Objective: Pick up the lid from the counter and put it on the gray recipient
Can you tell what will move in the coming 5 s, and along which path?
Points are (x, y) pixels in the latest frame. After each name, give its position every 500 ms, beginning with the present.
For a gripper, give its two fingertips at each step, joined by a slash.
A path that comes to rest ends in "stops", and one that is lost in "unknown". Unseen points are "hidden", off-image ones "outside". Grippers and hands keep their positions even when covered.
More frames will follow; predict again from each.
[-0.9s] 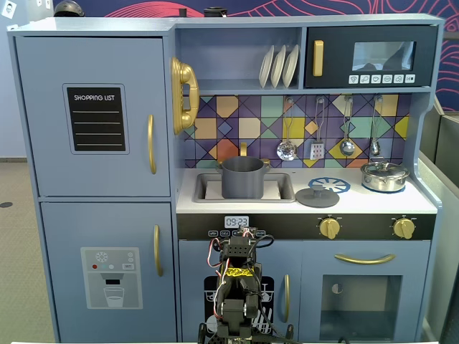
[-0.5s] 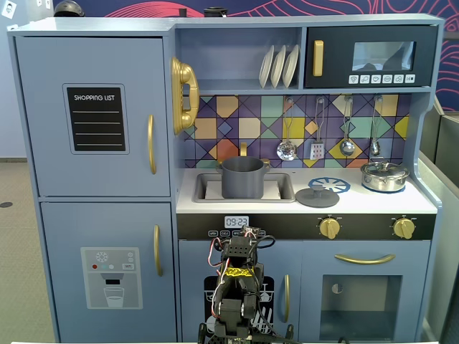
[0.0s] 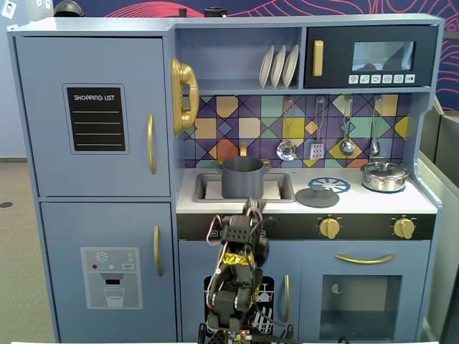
gray pot lid: (317, 197) (317, 197) (317, 197) (317, 197) (317, 197) (319, 197) (324, 198) (301, 174) (272, 150) (246, 157) (242, 160)
black robot gripper: (254, 244)/(260, 244) (280, 203)/(289, 202) (292, 200)/(304, 199) (304, 198)/(319, 195) (312, 194)/(330, 192) (316, 193)/(332, 191) (320, 193)/(330, 191) (297, 169)/(306, 168) (269, 146)/(276, 147) (242, 152)/(250, 152) (238, 154)/(246, 154)

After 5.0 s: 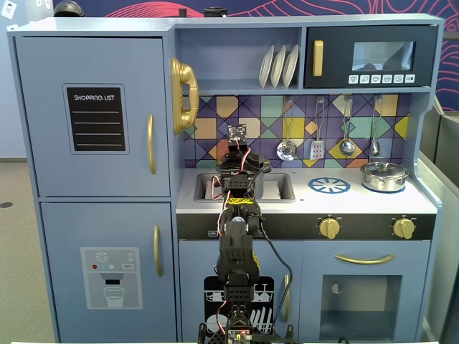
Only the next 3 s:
black robot gripper: (238, 154)/(246, 154) (240, 157)/(247, 157) (240, 157)/(247, 157) (237, 159)/(252, 158) (233, 162)/(250, 161) (237, 236)/(245, 236) (239, 266)/(244, 266)

